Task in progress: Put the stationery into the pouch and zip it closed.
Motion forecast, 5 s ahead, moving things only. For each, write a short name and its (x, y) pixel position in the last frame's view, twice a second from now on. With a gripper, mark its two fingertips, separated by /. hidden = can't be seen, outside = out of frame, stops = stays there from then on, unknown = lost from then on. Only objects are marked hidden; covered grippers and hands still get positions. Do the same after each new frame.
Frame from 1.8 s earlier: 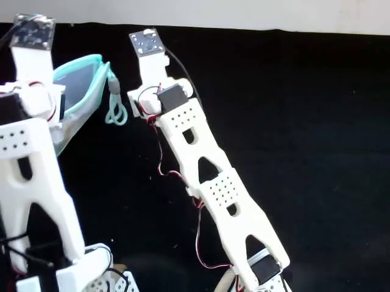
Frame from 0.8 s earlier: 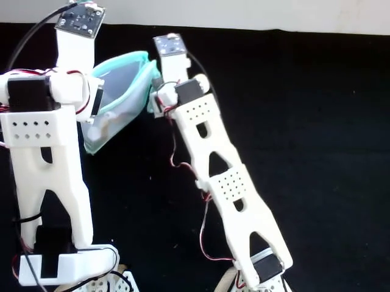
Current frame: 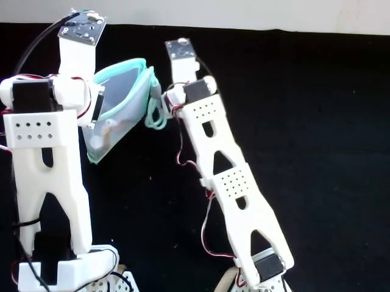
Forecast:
right gripper: (172, 94)/(188, 89) (160, 102)/(177, 97) (153, 103)/(167, 98) (150, 99)/(158, 97) (174, 77)/(185, 76) (184, 69)/(201, 68) (159, 88)/(180, 84) (142, 99)/(161, 93) (147, 100)/(161, 95) (151, 87)/(157, 86) (161, 82)/(167, 80)

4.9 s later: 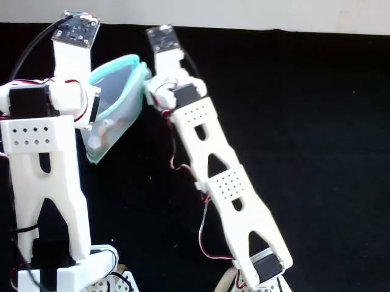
clear pouch with mint green zipper: (113, 105) (117, 104) (122, 103) (177, 108) (175, 123) (169, 120) (160, 114) stops
left gripper: (84, 114)/(89, 116) (88, 113)/(93, 116) (93, 112)/(97, 115) (140, 114)/(144, 119) (142, 127)/(146, 132) (135, 126)/(139, 130) (124, 122)/(128, 126) stops
right gripper: (157, 82)/(163, 80) (175, 80)/(185, 78) (193, 78)/(207, 76) (277, 77)/(294, 81) (288, 74)/(306, 78) (274, 67)/(293, 68) (256, 65)/(276, 63) (246, 63)/(269, 59) (249, 120)/(278, 110) (230, 139)/(258, 129) (205, 137)/(231, 130)

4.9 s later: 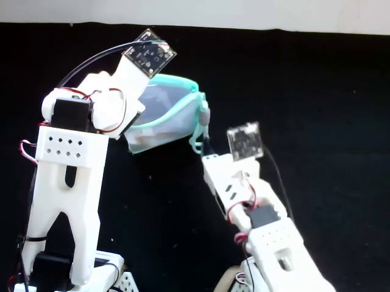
clear pouch with mint green zipper: (161, 113) (161, 113) (161, 113) (161, 113) (161, 113) (161, 113) (161, 113) (161, 113) (168, 113) (184, 110) (195, 129)
left gripper: (126, 120)/(129, 125) (126, 120)/(129, 125) (126, 120)/(129, 125) (126, 120)/(129, 125) (126, 120)/(129, 125) (126, 120)/(129, 125) (126, 120)/(129, 125) (126, 120)/(129, 125) (134, 120)/(138, 125) (151, 119)/(155, 123) (151, 116)/(161, 123)
right gripper: (206, 138)/(233, 131) (199, 133)/(224, 126) (206, 119)/(229, 114) (206, 114)/(223, 111) (206, 110)/(218, 108) (219, 99)/(228, 97) (240, 83)/(249, 81) (262, 67)/(269, 66) (261, 35)/(268, 33) (234, 15)/(243, 13) (246, 8)/(255, 7)

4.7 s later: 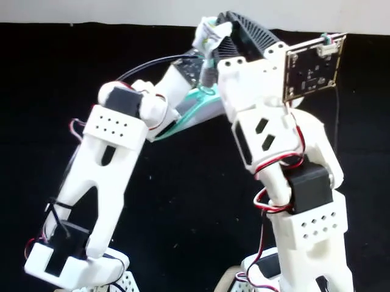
clear pouch with mint green zipper: (191, 108) (197, 143) (216, 131) (228, 112) (220, 123) (218, 123) (219, 123) (218, 121) (218, 118) (215, 119) (217, 125)
left gripper: (158, 118)/(162, 122) (146, 115)/(160, 124) (135, 123)/(152, 137) (134, 129)/(151, 146) (144, 125)/(161, 139) (160, 122)/(191, 140) (183, 118)/(236, 142) (184, 107)/(239, 129) (186, 95)/(242, 116) (172, 104)/(225, 123) (162, 114)/(213, 130)
right gripper: (221, 14)/(230, 12) (262, 4)/(272, 3) (278, 1)/(288, 0) (276, 1)/(285, 0) (269, 2)/(278, 1) (261, 3)/(270, 2) (261, 4)/(270, 3) stops

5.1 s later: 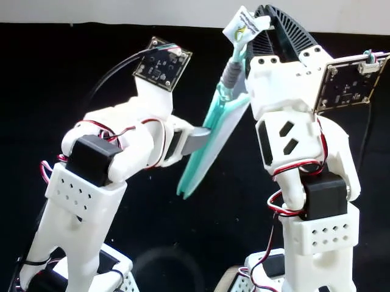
clear pouch with mint green zipper: (218, 127) (219, 124) (219, 124) (211, 123) (204, 121) (180, 118) (154, 154) (149, 163) (146, 171) (150, 172) (146, 167)
left gripper: (160, 116)/(211, 131) (172, 116)/(222, 144) (196, 109)/(239, 137) (197, 110)/(225, 128) (197, 111)/(210, 119) (175, 117)/(182, 121) (148, 130)/(154, 134) (144, 141)/(150, 145) (147, 143)/(153, 147) (146, 147)/(152, 151) (137, 145)/(144, 149)
right gripper: (260, 7)/(269, 5) (260, 7)/(269, 5) (260, 7)/(269, 5) (264, 7)/(273, 6) (268, 8)/(277, 6) (293, 7)/(302, 7) (314, 4)/(322, 4) (291, 40)/(298, 40) (283, 47)/(290, 46) (295, 67)/(301, 66) (281, 101)/(289, 100)

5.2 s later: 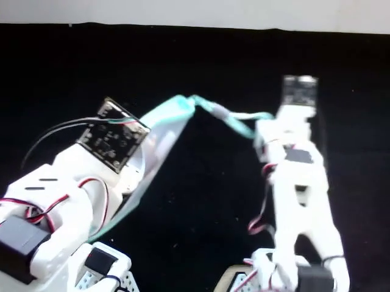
clear pouch with mint green zipper: (141, 165) (162, 137) (182, 110) stops
left gripper: (133, 142)/(139, 147) (140, 124)/(151, 128) (148, 106)/(162, 110) (118, 118)/(129, 121) (88, 131)/(96, 131) (79, 146)/(86, 146) (86, 164)/(92, 164) (92, 181)/(98, 182) (93, 185)/(99, 186) stops
right gripper: (264, 116)/(274, 114) (250, 115)/(263, 112) (235, 114)/(252, 110) (241, 126)/(254, 123) (248, 138)/(255, 136) (252, 151)/(258, 150) (256, 166)/(261, 165) (259, 181)/(264, 181) stops

